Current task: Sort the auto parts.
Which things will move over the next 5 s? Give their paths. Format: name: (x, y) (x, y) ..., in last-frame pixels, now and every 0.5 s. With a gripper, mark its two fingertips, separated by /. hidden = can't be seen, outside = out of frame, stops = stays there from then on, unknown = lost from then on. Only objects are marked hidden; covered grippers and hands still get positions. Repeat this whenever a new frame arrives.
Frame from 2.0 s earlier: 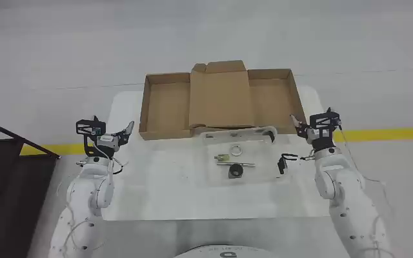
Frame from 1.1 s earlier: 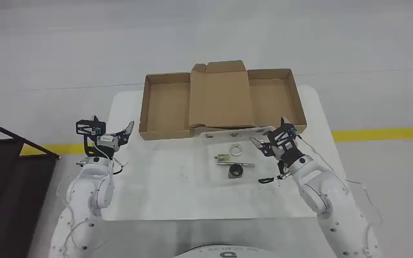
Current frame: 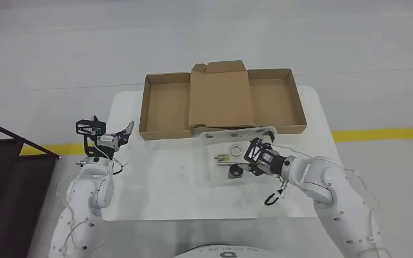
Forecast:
dark cylindrical bushing: (236, 171) (236, 171) (237, 169) (238, 168) (243, 164) (254, 154) (265, 121) (271, 114) (274, 112) (277, 111) (277, 110)
silver metal rod: (236, 164) (236, 164) (236, 163) (236, 161) (235, 157) (235, 154) stops
small yellowish fitting with metal tip: (222, 157) (222, 157) (222, 156) (222, 155) (221, 153) (219, 146) stops
robot's right gripper: (237, 170)/(252, 142) (236, 169)/(244, 149) (236, 172)/(242, 155) (236, 168)/(240, 157) (244, 158)/(244, 158) (255, 150)/(255, 149) (270, 117)/(270, 117) (277, 97)/(278, 97) (280, 102)/(280, 102) (274, 108)/(289, 104) (266, 106)/(295, 99)

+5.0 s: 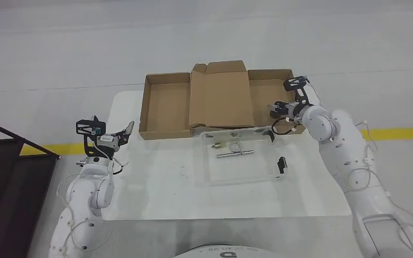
silver metal rod: (235, 154) (235, 154) (235, 154) (235, 154) (234, 155) (234, 157) (234, 168) (234, 177) (234, 178) (234, 173) (234, 167)
silver metal ring: (235, 147) (235, 147) (235, 147) (235, 147) (235, 148) (235, 149) (236, 159) (237, 155) stops
small yellowish fitting with metal tip: (219, 145) (219, 145) (219, 145) (219, 145) (218, 146) (218, 147) (219, 153) (219, 158) (219, 159) (219, 153) (219, 147)
clear plastic bin: (242, 156) (242, 156) (242, 156) (242, 156) (241, 157) (240, 158) (239, 166) (240, 157) stops
robot's right gripper: (266, 106)/(295, 99) (266, 107)/(295, 99) (266, 106)/(295, 99) (266, 106)/(295, 99) (255, 115)/(280, 96) (243, 147)/(250, 121) (241, 149)/(245, 132) (246, 142)/(258, 111) (244, 148)/(256, 113) (242, 163)/(243, 142) (242, 169)/(240, 152)

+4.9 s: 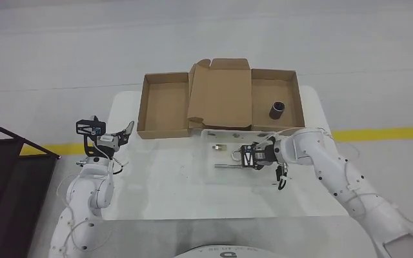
silver metal rod: (234, 166) (234, 167) (234, 168) (234, 166) (233, 164) (233, 164) (235, 162) (241, 160) (246, 157) (248, 154) (248, 152)
robot's right gripper: (242, 169)/(240, 150) (245, 170)/(243, 155) (244, 174)/(242, 160) (243, 176)/(240, 162) (241, 172)/(239, 160) (239, 171)/(237, 163) (237, 164)/(237, 163) (247, 160)/(247, 159) (252, 159)/(252, 159) (251, 160)/(251, 154) (247, 163)/(248, 147)

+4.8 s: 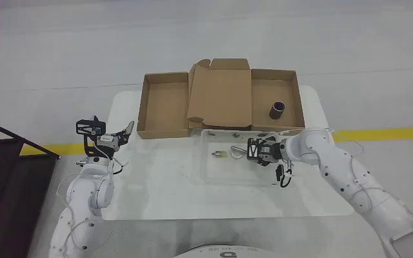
silver metal rod: (248, 152) (248, 151) (248, 150) (248, 149) (247, 149) (247, 148) (248, 146) (257, 142) (272, 119) (272, 118) (269, 122)
robot's right gripper: (248, 164)/(249, 148) (247, 159)/(249, 142) (245, 162)/(246, 145) (247, 158)/(249, 142) (244, 156)/(245, 146) (244, 155)/(244, 149) (243, 147)/(243, 146) (251, 143)/(251, 142) (270, 118)/(271, 117) (266, 118)/(267, 117) (265, 123)/(271, 111)

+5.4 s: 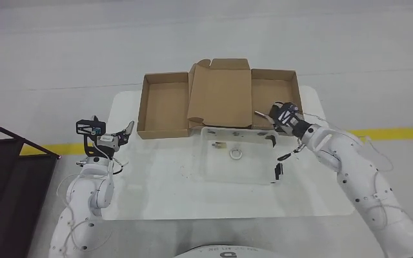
robot's left gripper: (93, 118)/(135, 122) (93, 118)/(135, 122) (100, 116)/(141, 124) (135, 115)/(170, 134) (179, 125)/(203, 158) (208, 129)/(226, 164) (220, 130)/(237, 163) (223, 128)/(240, 161) (226, 130)/(242, 163) (225, 132)/(237, 168) (228, 139)/(237, 170)
robot's right gripper: (263, 118)/(273, 106) (258, 147)/(264, 128) (262, 155)/(274, 119) (262, 155)/(274, 119) (281, 149)/(294, 114) (292, 152)/(306, 118) stops

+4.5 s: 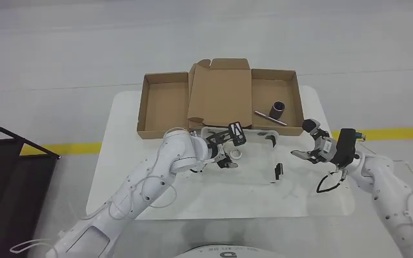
robot's left gripper: (225, 132)/(237, 168) (228, 139)/(237, 170) (228, 139)/(236, 164) (232, 145)/(236, 158) (235, 147)/(238, 159) (234, 148)/(237, 155) (237, 150)/(238, 155) (235, 143)/(239, 156) (238, 145)/(240, 154) (240, 150)/(242, 157) (241, 152)/(241, 153)

